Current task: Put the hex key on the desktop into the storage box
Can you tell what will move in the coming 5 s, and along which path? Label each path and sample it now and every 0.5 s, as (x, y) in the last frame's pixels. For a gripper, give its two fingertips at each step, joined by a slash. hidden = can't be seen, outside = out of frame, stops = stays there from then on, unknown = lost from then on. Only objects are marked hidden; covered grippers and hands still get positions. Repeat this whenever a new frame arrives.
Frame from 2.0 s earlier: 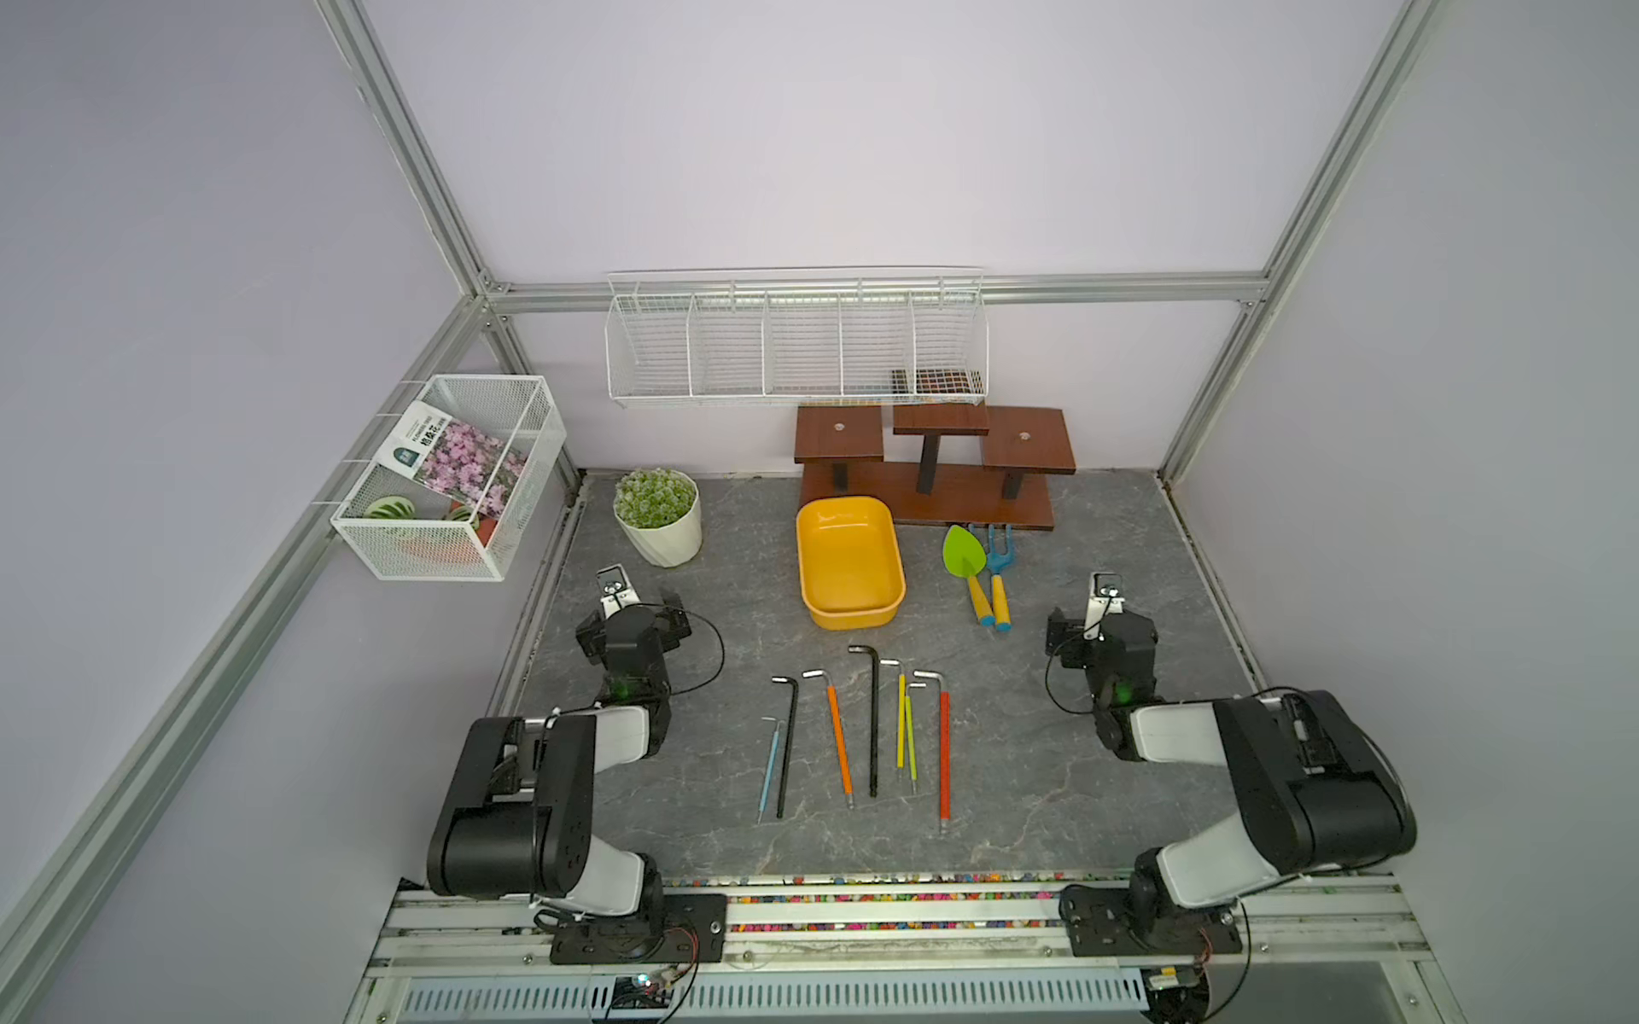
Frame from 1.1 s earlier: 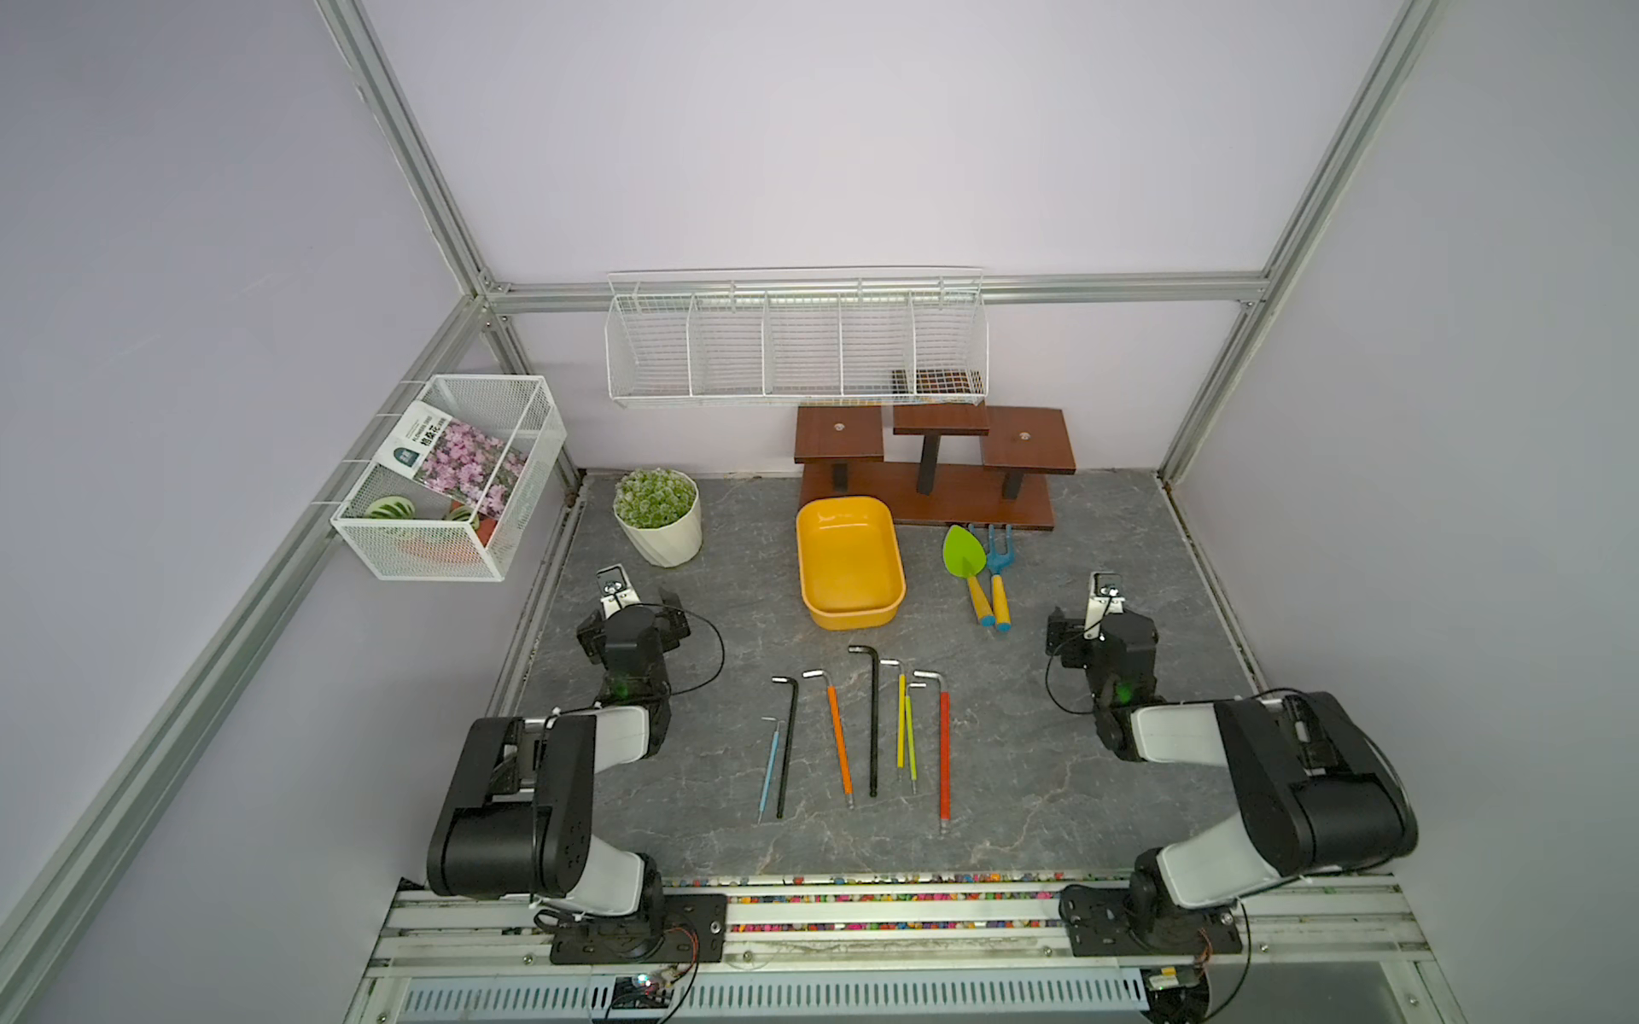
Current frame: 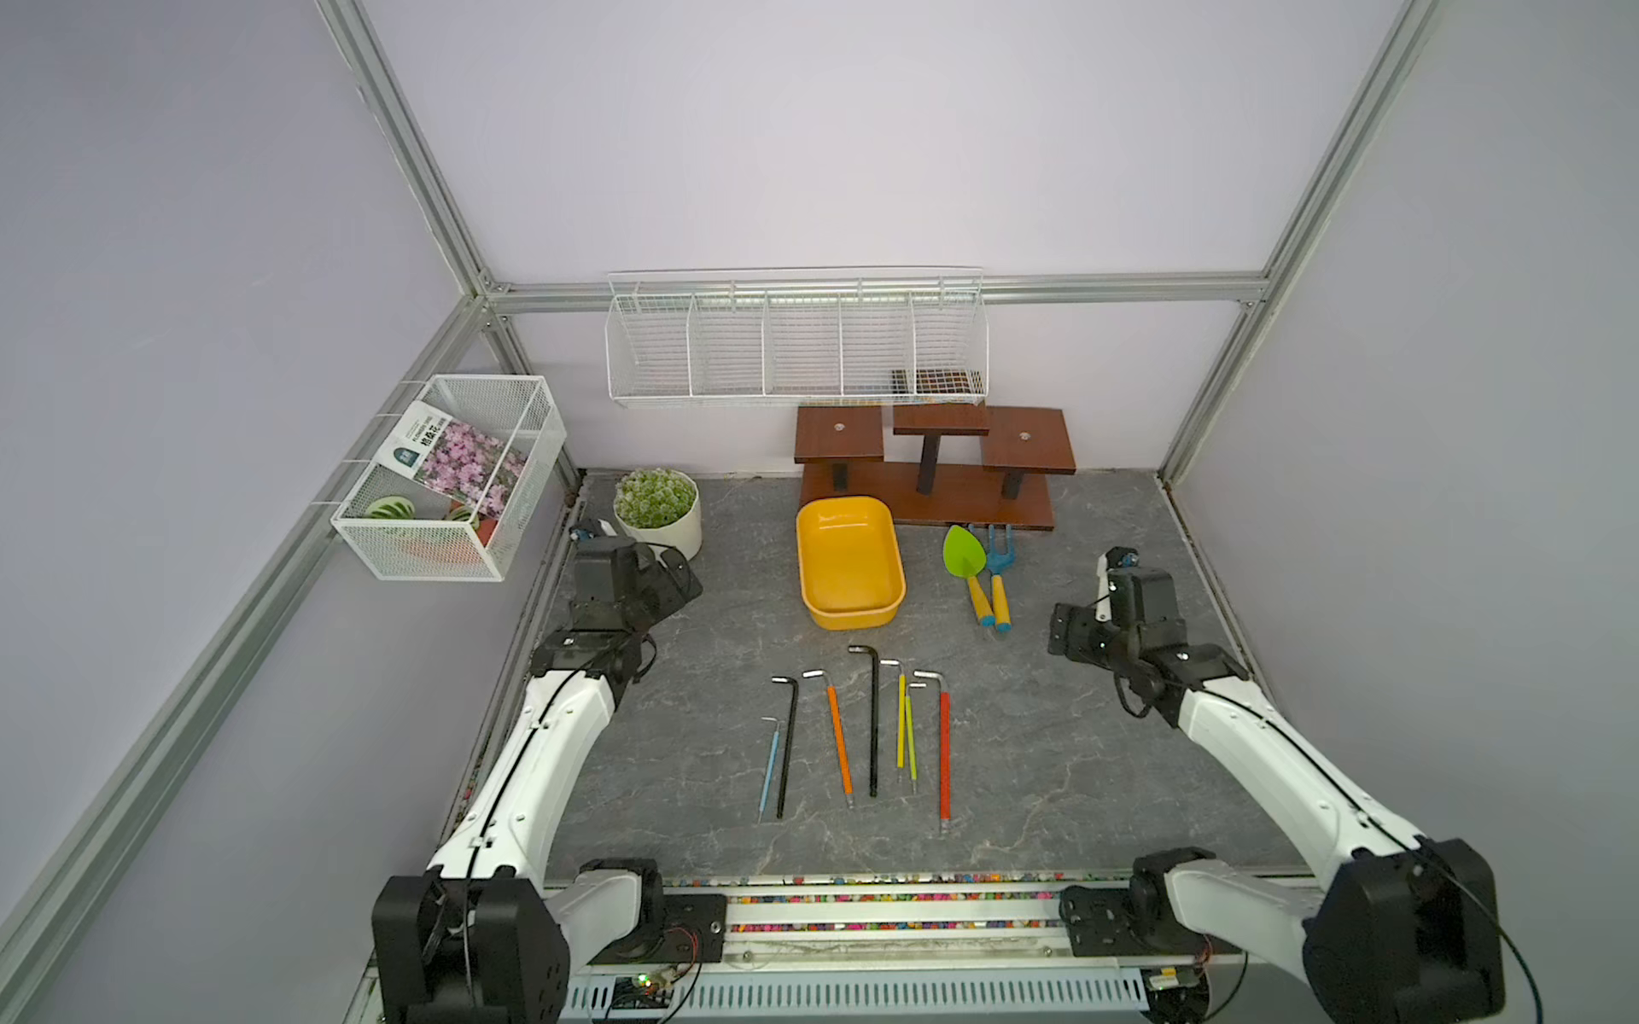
red hex key: (942, 745) (942, 745) (942, 745) (942, 745) (944, 745) (953, 748) (963, 750) (967, 724) (953, 671) (901, 591) (860, 543)
robot's left gripper: (624, 597)/(683, 562) (701, 619)/(760, 594) (702, 645)/(761, 622) (700, 654)/(759, 633) (701, 658)/(760, 638) (701, 660)/(760, 639) (704, 633)/(762, 611) (714, 587)/(772, 566) (728, 573)/(785, 555) stops
robot's right gripper: (1052, 620)/(1112, 628) (1009, 650)/(1059, 652) (967, 697)/(1009, 695) (936, 710)/(975, 706) (928, 723)/(958, 717) (939, 722)/(948, 721) (949, 719)/(956, 718) (957, 691)/(965, 689) (941, 641)/(949, 640) (889, 559)/(896, 558) (849, 519)/(855, 517)

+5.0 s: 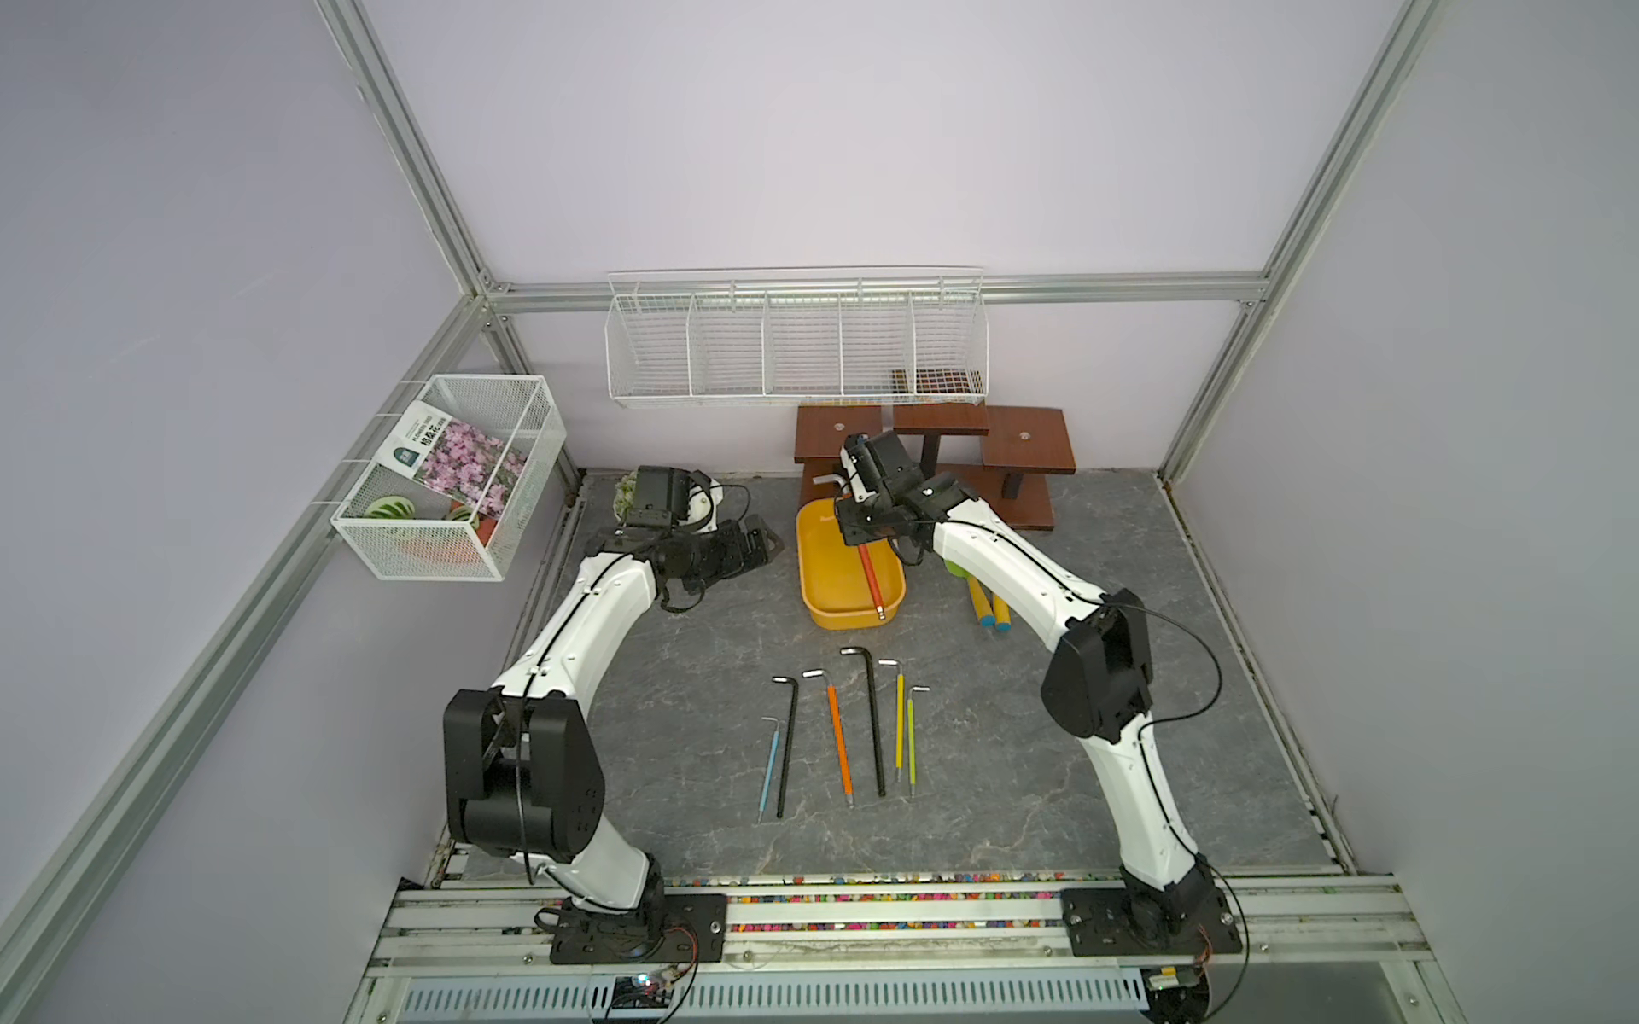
robot's left gripper: (732, 568)/(783, 546) (731, 569)/(782, 546) (731, 568)/(781, 545) (732, 568)/(782, 544) (732, 569)/(781, 545) (730, 572)/(781, 549) (735, 608)/(790, 589) (720, 652)/(779, 633) stops
robot's right gripper: (849, 519)/(855, 517) (837, 506)/(843, 505) (843, 529)/(849, 527) (846, 542)/(854, 540) (843, 545)/(863, 539) (864, 528)/(888, 521) (898, 632)/(934, 621) (902, 694)/(954, 682) (902, 726)/(940, 716) stops

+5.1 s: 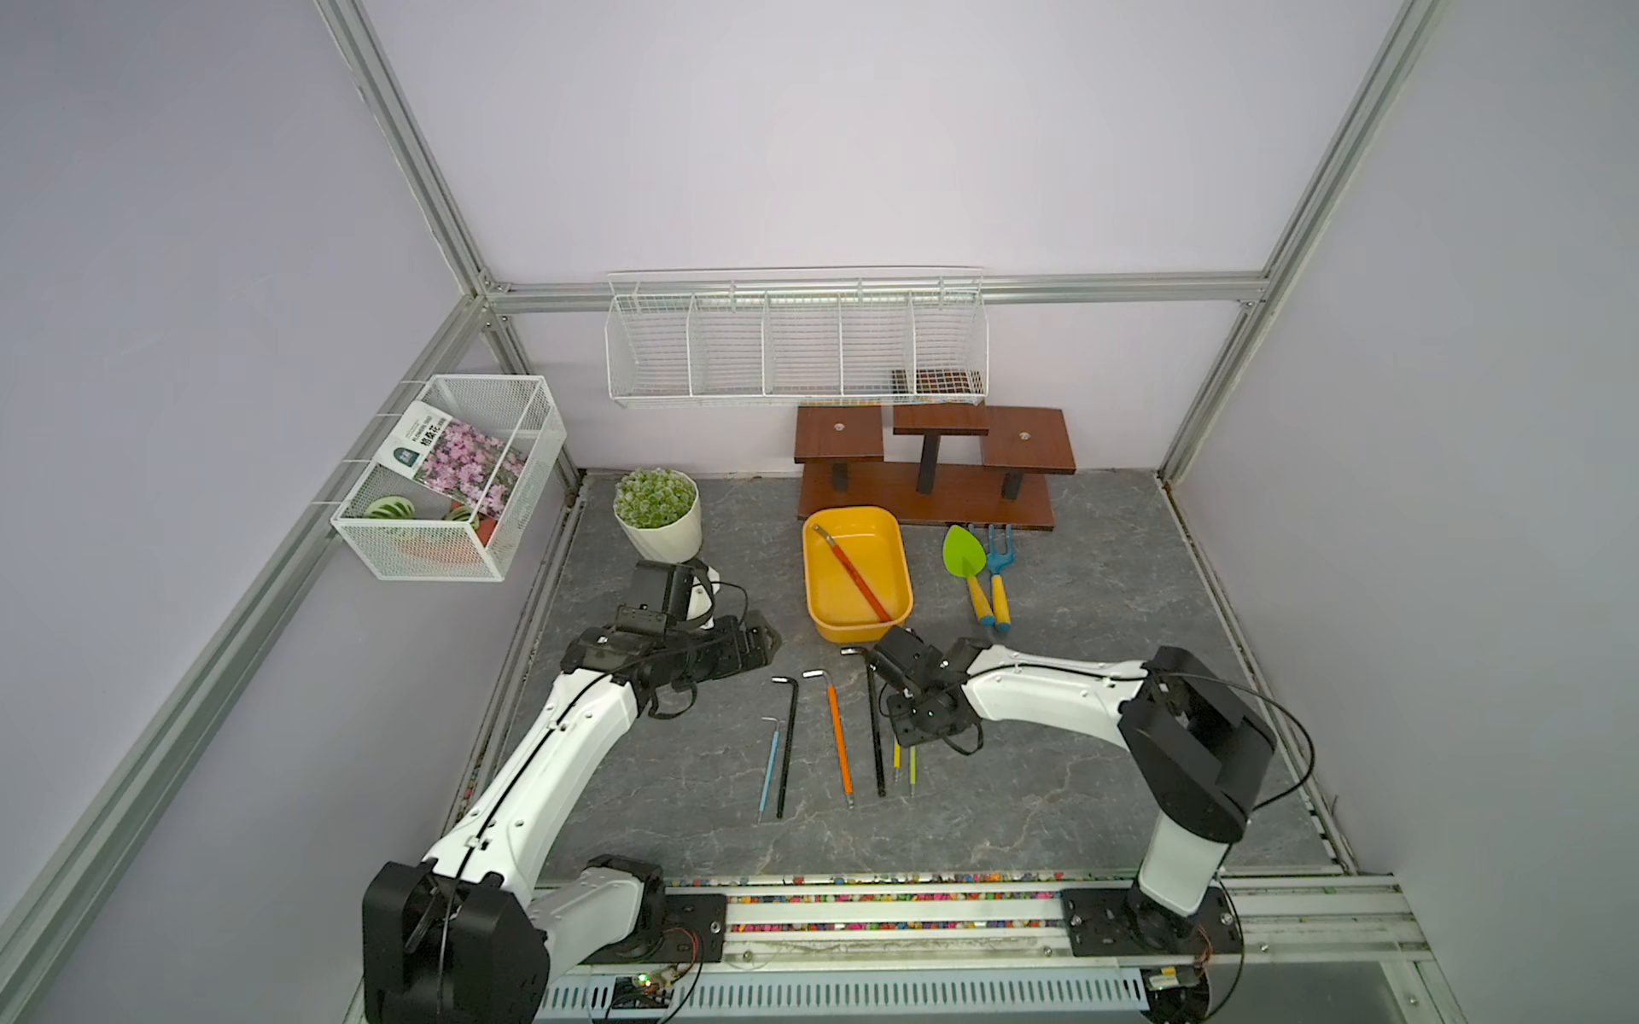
thin lime-green hex key: (912, 737) (924, 739) (945, 732) (937, 663) (914, 612) (894, 581) (881, 568) (876, 572) (873, 579) (873, 579) hidden
robot's left gripper: (720, 660)/(779, 641) (720, 661)/(778, 641) (727, 635)/(784, 615) (759, 564)/(810, 543) (764, 572)/(814, 550) (766, 571)/(815, 549) (766, 571)/(815, 549) (766, 571)/(815, 549) (766, 571)/(815, 549) (756, 581)/(807, 560) (732, 609)/(788, 588)
robot's right gripper: (905, 730)/(930, 723) (915, 724)/(920, 723) (932, 703)/(935, 702) (926, 633)/(930, 632) (902, 582)/(905, 582) (881, 555)/(884, 555) (869, 545)/(871, 545) (870, 551)/(873, 551) (857, 552)/(881, 552) (858, 560)/(892, 556) (863, 637)/(900, 628)

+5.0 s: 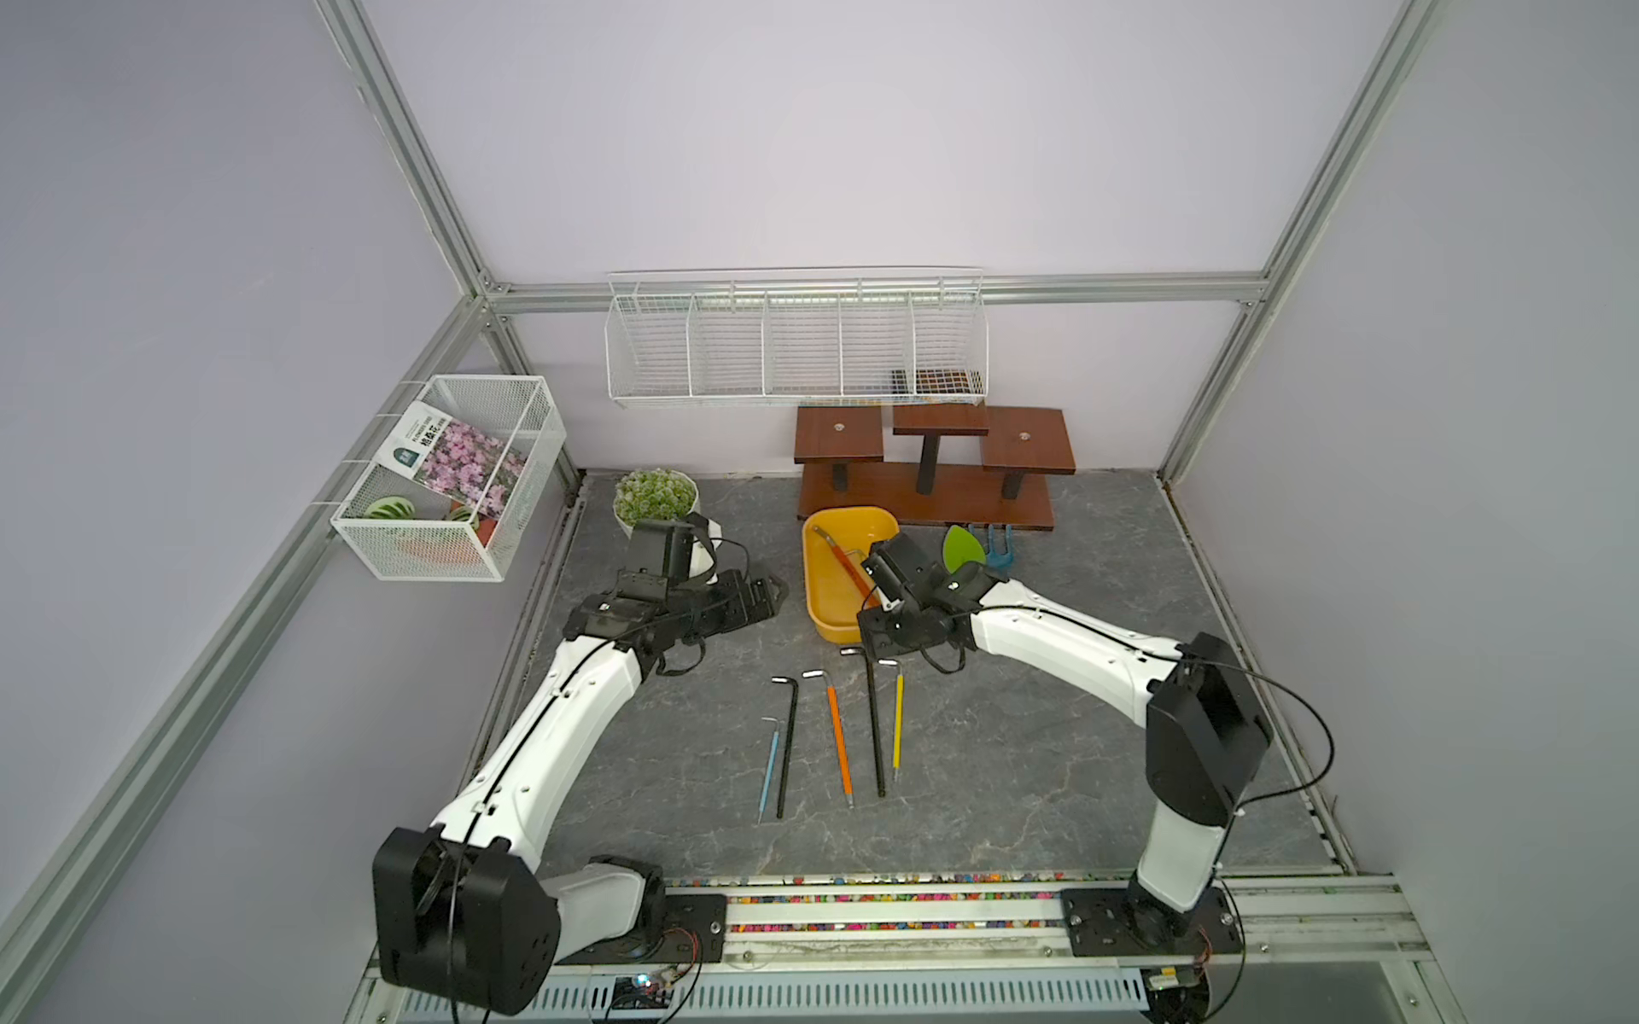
yellow hex key: (899, 717) (899, 717) (899, 717) (899, 717) (899, 717) (904, 719) (912, 718) (915, 709) (912, 691) (904, 668) (892, 623)
robot's left gripper: (730, 611)/(786, 589) (721, 635)/(779, 614) (724, 637)/(781, 616) (726, 636)/(783, 615) (727, 637)/(783, 616) (727, 638)/(784, 617) (727, 637)/(784, 616) (744, 565)/(798, 545) stops
robot's right gripper: (864, 640)/(901, 631) (871, 667)/(909, 658) (870, 670)/(909, 664) (887, 700)/(925, 694) (891, 711)/(921, 707) (899, 709)/(912, 707) (908, 707)/(913, 706) (909, 696)/(914, 696) (907, 679)/(912, 679) (895, 647)/(899, 646) (886, 603)/(890, 602)

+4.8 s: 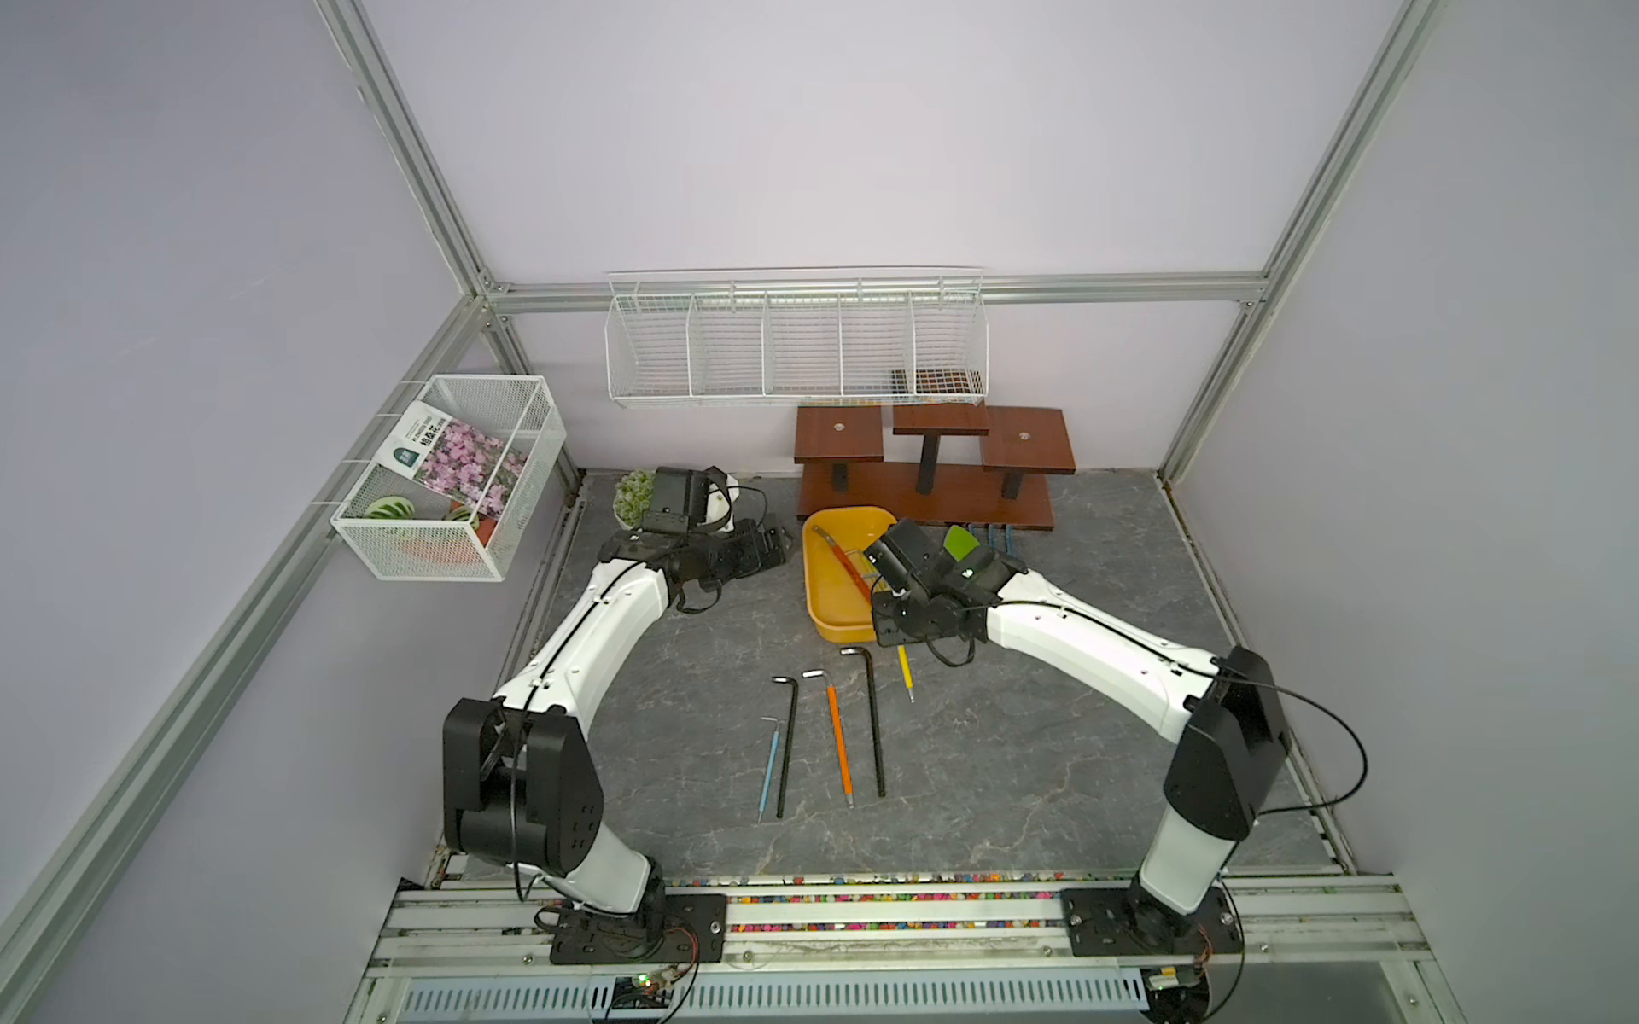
yellow hex key: (899, 643) (881, 593) (867, 564) (851, 569) stops
robot's right gripper: (891, 623)/(896, 623) (873, 574)/(877, 574) (863, 551)/(867, 551) (850, 557)/(868, 557) (853, 561)/(886, 558) (848, 630)/(881, 622) (852, 688)/(886, 679) (853, 706)/(885, 699) (855, 716)/(884, 710) (868, 712)/(875, 711) (876, 716)/(881, 714)

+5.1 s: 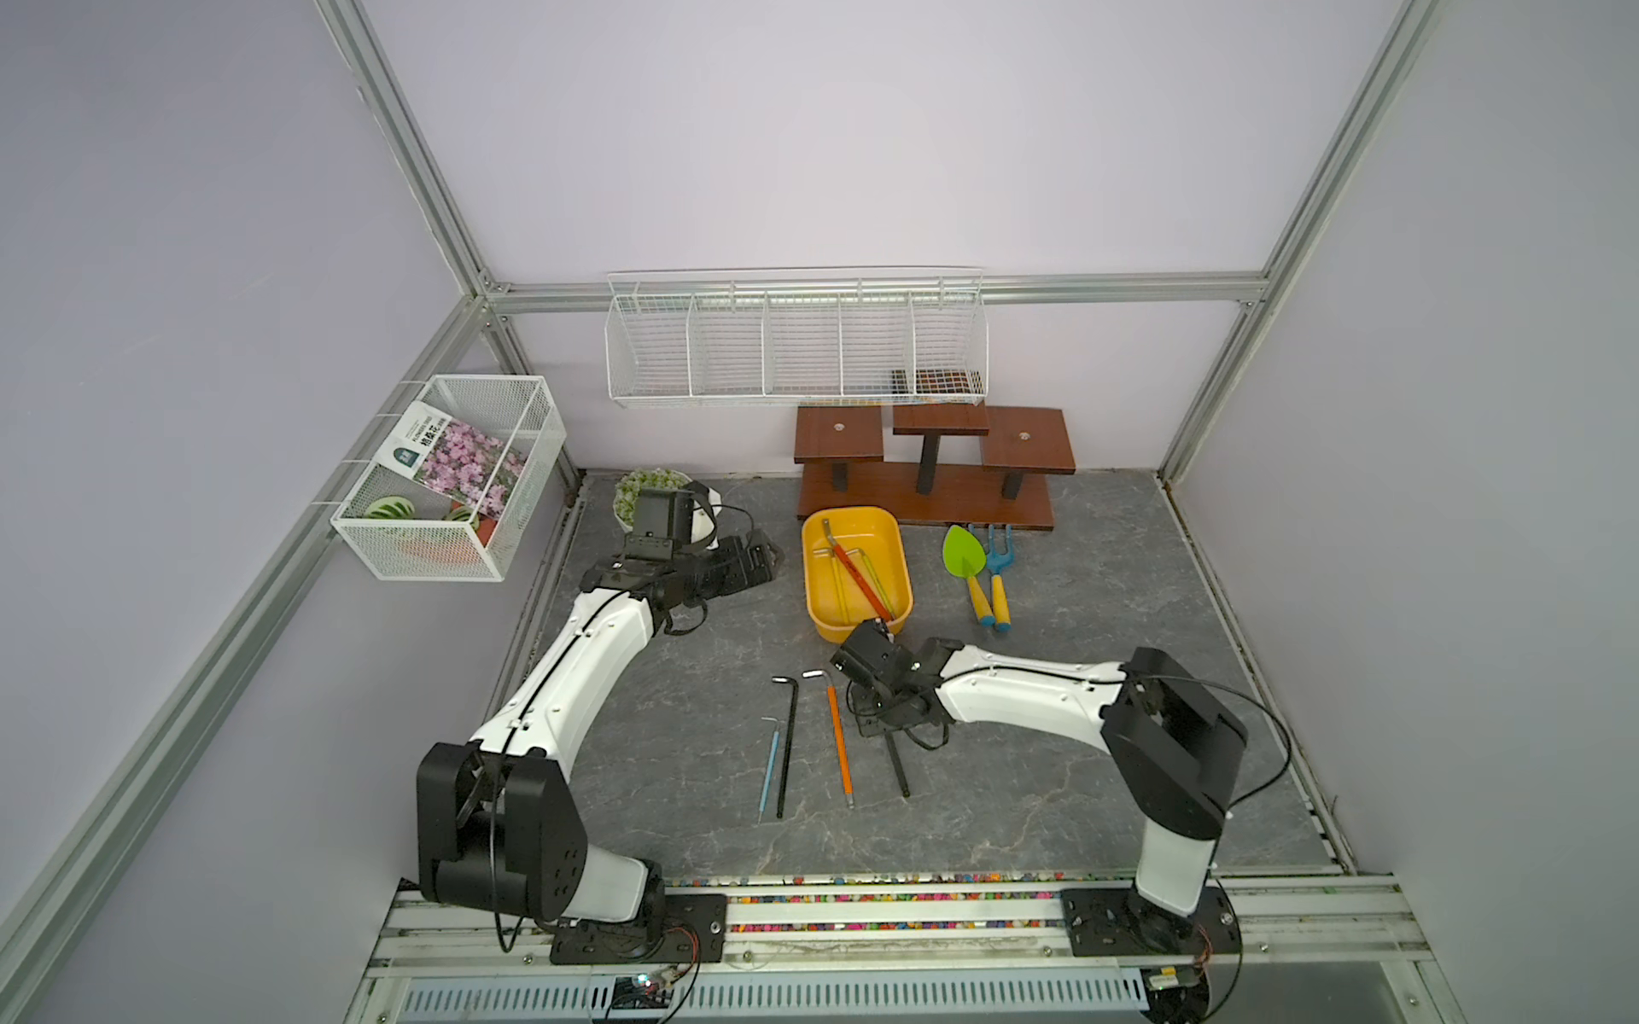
large black hex key: (881, 719) (884, 709) (884, 694) (874, 650) (875, 606) (864, 574) stops
robot's left gripper: (728, 575)/(783, 556) (728, 575)/(783, 556) (728, 575)/(783, 556) (727, 525)/(782, 506) (725, 543)/(777, 522) (724, 543)/(775, 521) (724, 543)/(776, 521) (724, 543)/(776, 520) (724, 544)/(775, 521) (715, 562)/(768, 539) (707, 617)/(761, 592)
robot's right gripper: (877, 712)/(882, 711) (876, 700)/(881, 699) (877, 687)/(882, 685) (868, 641)/(874, 640) (871, 600)/(877, 600) (859, 557)/(863, 557) (856, 556)/(860, 556) (850, 558)/(869, 560) (860, 549)/(884, 550) (836, 645)/(864, 636) (832, 700)/(864, 689)

